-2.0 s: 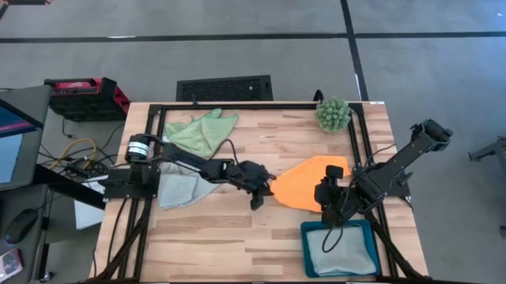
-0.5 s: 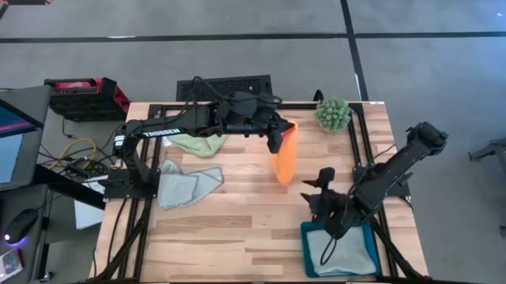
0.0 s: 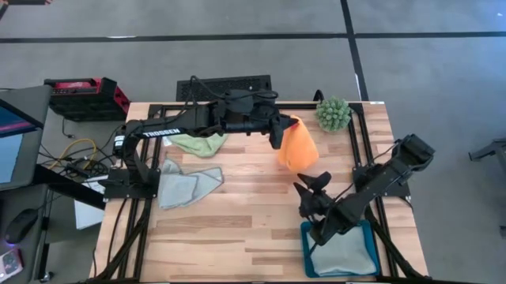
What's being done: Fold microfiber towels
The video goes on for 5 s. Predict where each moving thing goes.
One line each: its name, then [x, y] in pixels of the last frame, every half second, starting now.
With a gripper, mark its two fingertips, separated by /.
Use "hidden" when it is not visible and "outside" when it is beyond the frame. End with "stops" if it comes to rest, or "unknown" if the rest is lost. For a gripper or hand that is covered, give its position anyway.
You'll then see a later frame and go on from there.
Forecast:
orange microfiber towel: [296, 146] [290, 147] [291, 146] [290, 147] [287, 150] [284, 153] [282, 157] [281, 162] [253, 139] [236, 142] [259, 148]
robot's left gripper: [297, 120]/[297, 120] [299, 119]/[299, 119] [299, 119]/[299, 119] [297, 121]/[297, 121] [297, 122]/[297, 122] [288, 131]/[288, 131] [255, 137]/[255, 137] [238, 137]/[238, 137] [234, 99]/[234, 99] [243, 112]/[243, 112] [255, 118]/[255, 118]
robot's right gripper: [294, 182]/[298, 173] [291, 174]/[296, 168] [291, 172]/[296, 166] [291, 172]/[296, 166] [292, 169]/[294, 166] [294, 169]/[294, 169] [307, 160]/[307, 160] [317, 144]/[317, 144] [328, 113]/[328, 113] [302, 144]/[303, 141] [280, 160]/[281, 151]

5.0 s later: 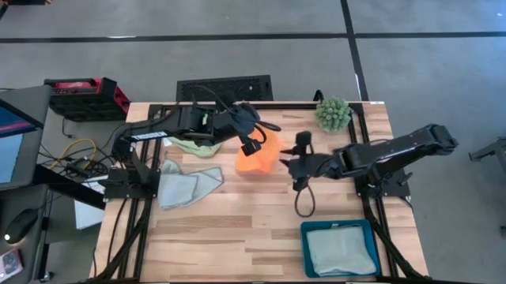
orange microfiber towel: [259, 148] [266, 142] [256, 139] [259, 142] [261, 137] stops
robot's left gripper: [255, 118]/[255, 118] [256, 107]/[256, 107] [256, 107]/[256, 107] [255, 102]/[255, 102] [258, 102]/[258, 102] [259, 106]/[259, 106] [259, 107]/[259, 107] [257, 109]/[257, 109] [256, 109]/[256, 109] [259, 106]/[259, 106] [260, 106]/[260, 106]
robot's right gripper: [280, 160]/[281, 151] [278, 170]/[277, 161] [273, 162]/[272, 154] [270, 179]/[270, 170] [266, 169]/[268, 161] [268, 163]/[269, 157] [269, 161]/[271, 156] [268, 159]/[269, 157] [267, 163]/[268, 161] [265, 174]/[266, 170] [268, 165]/[269, 159]

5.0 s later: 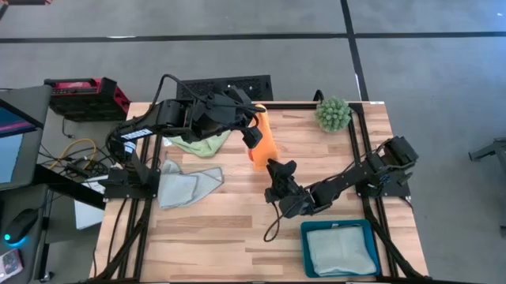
orange microfiber towel: [263, 139] [265, 135] [265, 135] [263, 137] [263, 145] [263, 150] [271, 137] [270, 130] [274, 117] [274, 141] [275, 163]
robot's left gripper: [260, 106]/[260, 106] [263, 103]/[263, 103] [261, 104]/[261, 104] [260, 105]/[260, 105] [255, 110]/[255, 110] [238, 120]/[238, 120] [230, 123]/[230, 123] [235, 110]/[235, 110] [241, 92]/[241, 92] [235, 148]/[235, 148] [236, 188]/[236, 188]
robot's right gripper: [268, 165]/[269, 159] [267, 163]/[268, 157] [270, 154]/[272, 149] [270, 153]/[271, 150] [271, 155]/[271, 155] [285, 137]/[285, 137] [303, 111]/[303, 111] [293, 112]/[293, 112] [302, 98]/[302, 98] [302, 146]/[302, 146] [305, 184]/[305, 184]

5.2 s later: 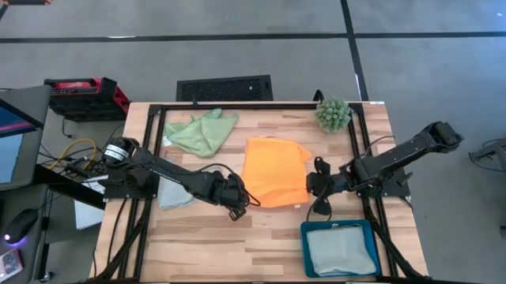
robot's left gripper: [236, 196]/[236, 196] [236, 200]/[236, 200] [235, 200]/[235, 200] [235, 200]/[235, 200] [235, 200]/[235, 200] [235, 200]/[235, 200] [235, 200]/[235, 200] [235, 202]/[235, 202] [237, 193]/[237, 193] [241, 168]/[241, 168] [243, 162]/[243, 162]
robot's right gripper: [306, 191]/[306, 191] [305, 195]/[306, 192] [301, 184]/[303, 174] [303, 162]/[308, 154] [306, 153]/[311, 146] [303, 153]/[308, 147] [304, 157]/[308, 151] [304, 147]/[308, 141] [300, 143]/[304, 137] [293, 184]/[292, 177] [295, 199]/[293, 192]

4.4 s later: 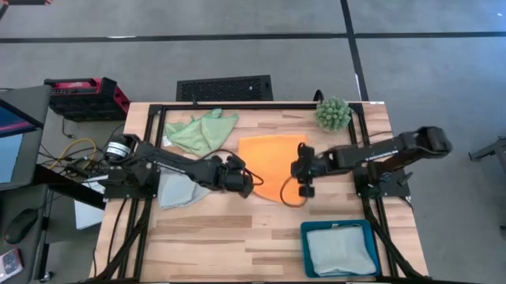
orange microfiber towel: [273, 167] [274, 166] [275, 165] [275, 165] [275, 165] [274, 164] [273, 162] [273, 155] [273, 152] stops
robot's left gripper: [240, 173]/[240, 173] [243, 162]/[243, 162] [243, 162]/[243, 162] [243, 163]/[243, 163] [243, 164]/[243, 164] [243, 165]/[243, 165] [243, 164]/[243, 164] [240, 151]/[240, 151] [239, 141]/[239, 141] stops
robot's right gripper: [293, 177]/[293, 170] [295, 197]/[293, 190] [299, 203]/[296, 197] [298, 202]/[296, 196] [298, 201]/[296, 197] [297, 196]/[297, 196] [295, 178]/[295, 178] [302, 148]/[302, 148] [308, 138]/[308, 138] stops

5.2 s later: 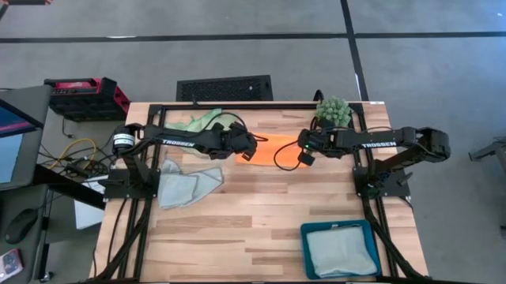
robot's left gripper: [239, 136]/[239, 136] [241, 134]/[246, 138] [260, 150]/[262, 156] [257, 149]/[259, 154] [259, 143]/[261, 148] [259, 144]/[261, 149] [260, 137]/[262, 142] [259, 123]/[261, 128] [259, 139]/[260, 144] [252, 137]/[254, 143] [249, 138]/[252, 144]
robot's right gripper: [307, 139]/[308, 136] [304, 141]/[308, 133] [300, 147]/[305, 138] [298, 151]/[303, 142] [297, 152]/[302, 143] [297, 152]/[302, 144] [297, 152]/[301, 143] [297, 152]/[301, 143] [291, 157]/[293, 149] [292, 151]/[294, 145] [295, 135]/[298, 130]

